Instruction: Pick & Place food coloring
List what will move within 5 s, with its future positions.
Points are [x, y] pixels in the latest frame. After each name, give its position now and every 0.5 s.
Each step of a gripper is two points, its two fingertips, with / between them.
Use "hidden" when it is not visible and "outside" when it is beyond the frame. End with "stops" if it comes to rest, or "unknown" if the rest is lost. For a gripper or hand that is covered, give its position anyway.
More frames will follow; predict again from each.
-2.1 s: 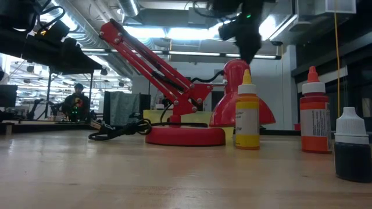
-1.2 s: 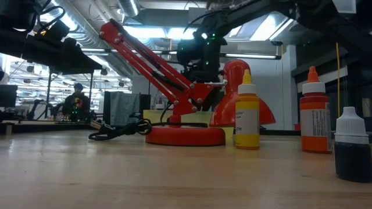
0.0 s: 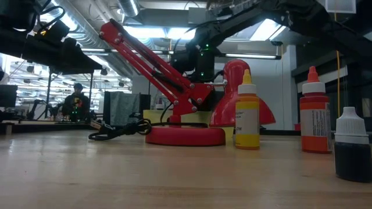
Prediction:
robot's right gripper: [201, 126]/[204, 126] [204, 92]/[206, 92] [258, 53]/[261, 58] outside outside outside outside outside outside outside [272, 11]/[272, 14]

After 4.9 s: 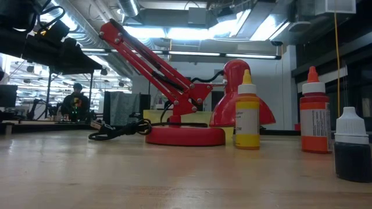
robot's right gripper: outside [216, 51]/[218, 52] [205, 89]/[207, 89] [212, 118]/[214, 117] [215, 130]/[216, 130] [210, 127]/[212, 127] [210, 124]/[211, 124] [201, 97]/[204, 98] [222, 61]/[231, 65] [243, 2]/[254, 24] outside

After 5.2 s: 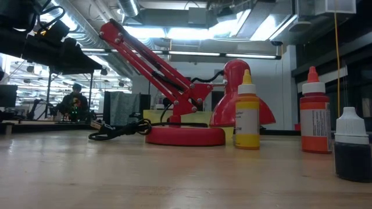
small dark food coloring bottle: hidden hidden hidden hidden hidden hidden hidden hidden [250, 36] [216, 63] [213, 89]
robot's right gripper: outside outside outside outside outside outside outside outside/[368, 2] [236, 18]/[237, 21] [214, 60]/[216, 60] [214, 92]/[216, 92]

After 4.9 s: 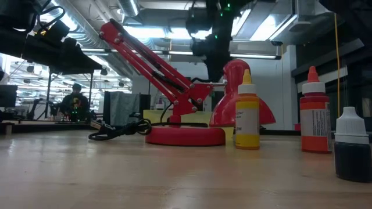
robot's right gripper: [213, 86]/[215, 86] [217, 108]/[219, 108] [218, 126]/[220, 126] [215, 125]/[220, 125] [213, 104]/[221, 105] [207, 56]/[216, 64] outside/[208, 21] outside/[248, 20] [297, 11]/[284, 52] [340, 76]/[315, 99] [347, 115]/[315, 124]

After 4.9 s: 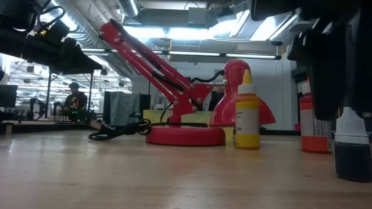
dark food coloring bottle with white cap: [353, 146] [353, 146] [353, 146] [356, 146] [302, 53] [226, 23] [205, 35] [207, 73] hidden hidden hidden
robot's right gripper: [345, 111]/[314, 121] outside/[328, 146] [357, 149]/[332, 147] [347, 144]/[338, 144] [292, 39]/[288, 46] [214, 6]/[215, 10] [203, 32]/[205, 34] [204, 76]/[206, 76] [213, 102]/[215, 102] [217, 117]/[219, 117] [222, 127]/[224, 127]

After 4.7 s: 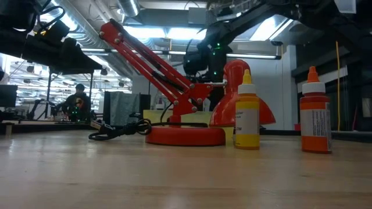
robot's right gripper: [219, 122]/[221, 122] [222, 126]/[224, 126] [223, 123]/[226, 123] [213, 109]/[216, 110] [224, 70]/[231, 72] [279, 38]/[290, 47] [338, 23]/[351, 37] outside outside outside outside

